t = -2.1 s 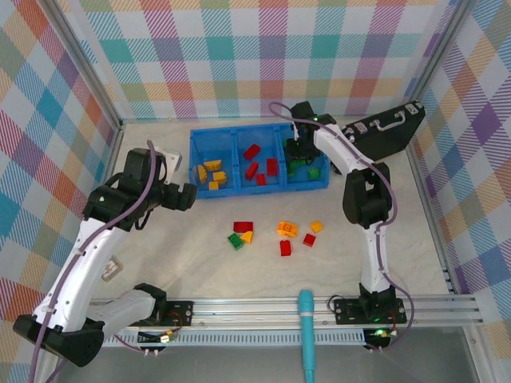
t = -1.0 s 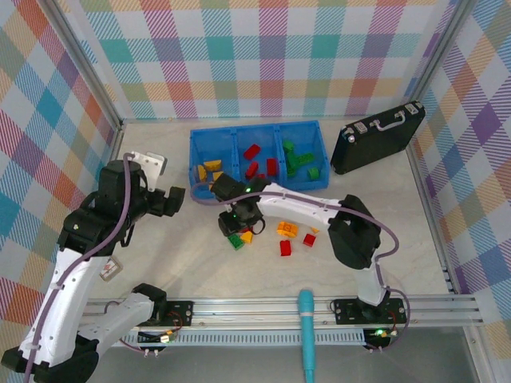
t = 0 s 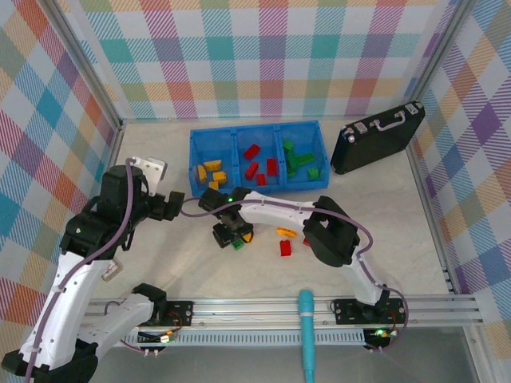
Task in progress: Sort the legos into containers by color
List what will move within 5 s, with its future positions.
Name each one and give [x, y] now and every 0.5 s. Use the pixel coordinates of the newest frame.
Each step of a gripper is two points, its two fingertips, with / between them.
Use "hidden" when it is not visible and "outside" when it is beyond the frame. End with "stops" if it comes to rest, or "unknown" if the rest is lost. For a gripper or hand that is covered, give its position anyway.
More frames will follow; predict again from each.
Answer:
green square lego brick: [236, 242] [240, 242] [244, 239] hidden hidden hidden hidden [306, 149] stops
small yellow lego brick: [247, 237] [259, 239] stops
robot's left gripper: [140, 182]/[176, 193] [143, 181]/[178, 192] [151, 182]/[184, 193] [203, 202]/[231, 211] [272, 212]/[298, 224] [283, 219]/[309, 231] [276, 223]/[301, 234] [274, 229]/[292, 236] [265, 220]/[280, 227] [227, 166]/[245, 172] [203, 161]/[220, 165]
robot's right gripper: [225, 242]/[239, 234] [231, 246]/[238, 241] [255, 196]/[262, 192] [293, 146]/[301, 144] [295, 147]/[302, 144] [290, 144]/[303, 139] [292, 142]/[305, 138] [291, 137]/[305, 133] [309, 162]/[325, 159] [311, 211]/[326, 212] [308, 220]/[324, 222]

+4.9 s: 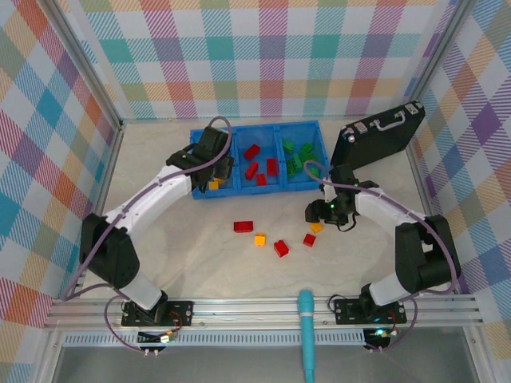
small yellow lego brick: [316, 227] [316, 227] [319, 227] [319, 214] hidden hidden hidden hidden hidden [215, 172] [215, 172]
robot's left gripper: [206, 159]/[223, 163] [204, 167]/[221, 171] [201, 158]/[224, 163] [177, 149]/[205, 152] [147, 184]/[180, 186] [146, 202]/[180, 204] [150, 206]/[182, 206] [167, 221]/[194, 218] [205, 231]/[231, 233] [249, 239]/[273, 242] [259, 234]/[282, 237]
robot's right gripper: [309, 219]/[324, 221] [309, 225]/[325, 227] [311, 227]/[325, 227] [316, 226]/[324, 225] [275, 130]/[283, 128] [233, 152]/[239, 148] [214, 168]/[220, 163] [212, 172]/[218, 164] [205, 168]/[214, 156] [234, 152]/[246, 138] [316, 164]/[335, 161]

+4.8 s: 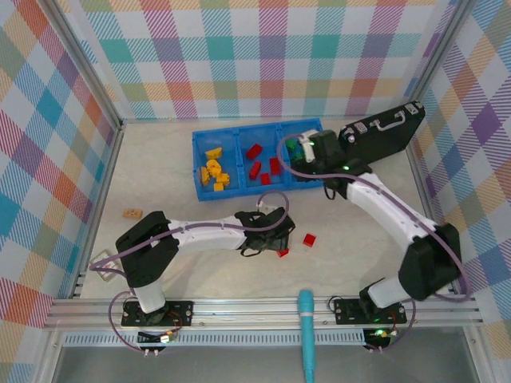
small red square lego brick: [309, 240] [309, 240] [309, 240] [309, 240] [309, 240] [309, 240] [309, 240] [315, 238] [313, 222] hidden hidden
red sloped lego brick: [281, 248] [281, 248] [280, 253] [279, 258] stops
robot's left gripper: [257, 236]/[281, 239] [258, 233]/[279, 236] [257, 236]/[273, 238] [259, 234]/[267, 236] [248, 187]/[256, 188] [211, 168]/[219, 169] [214, 163]/[224, 163] [209, 149]/[226, 151] [182, 159]/[203, 160] [170, 167]/[194, 172] [170, 171]/[195, 177]
robot's right gripper: [296, 167]/[314, 160] [321, 176]/[339, 175] [319, 182]/[338, 181] [316, 208]/[333, 210] [312, 232]/[327, 239] [307, 233]/[323, 241] [303, 233]/[319, 240] [310, 240]/[318, 243] [305, 202]/[314, 201] [279, 152]/[287, 149] [264, 159]/[270, 154]

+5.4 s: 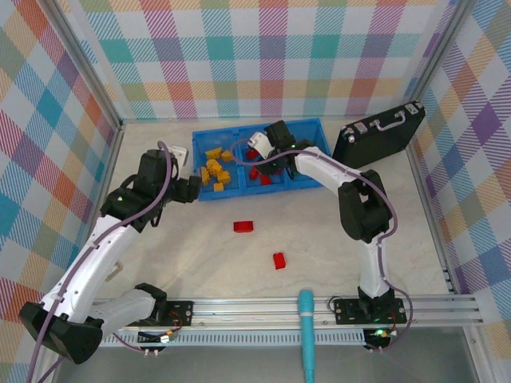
long red lego brick: [244, 227] [244, 227] [244, 227] [243, 227] [245, 214] [252, 178] [256, 158] [257, 161] stops
robot's left gripper: [165, 173]/[193, 180] [148, 176]/[182, 183] [144, 179]/[179, 187] [145, 181]/[179, 191] [150, 180]/[183, 189] [154, 182]/[187, 192] [153, 180]/[186, 189] [152, 206]/[184, 208] [207, 232]/[235, 237] [257, 263]/[283, 266] [273, 260]/[294, 261]
robot's right gripper: [260, 167]/[268, 158] [253, 182]/[258, 163] [241, 231]/[238, 209] [246, 240]/[244, 220] [247, 229]/[246, 224] [265, 162]/[267, 156] [261, 161]/[263, 156] [261, 163]/[264, 155] [260, 171]/[266, 153] [258, 155]/[266, 135] [277, 131]/[291, 112]

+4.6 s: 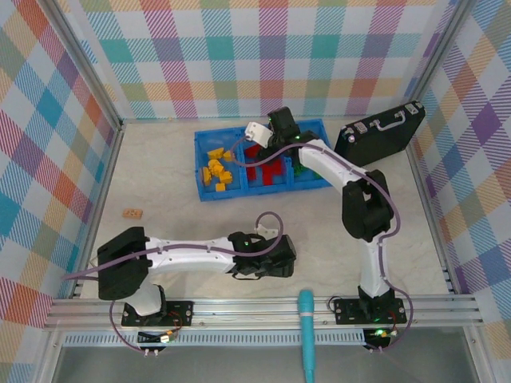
robot's left gripper: [260, 262]/[286, 264] [274, 260]/[295, 261] [277, 260]/[288, 260] [273, 252]/[281, 253] [259, 180]/[268, 181] [254, 156]/[261, 156] [255, 151]/[266, 150] [247, 130]/[266, 132] [204, 124]/[237, 131] [160, 175]/[193, 175] [152, 201]/[183, 198]
robot's right gripper: [259, 153]/[268, 134] [284, 132]/[300, 114] [303, 139]/[323, 122] [314, 174]/[333, 162] [325, 206]/[347, 196] [322, 219]/[350, 209] [323, 217]/[351, 208] [322, 209]/[350, 200] [330, 195]/[358, 190] [331, 193]/[357, 190] [334, 185]/[360, 183]

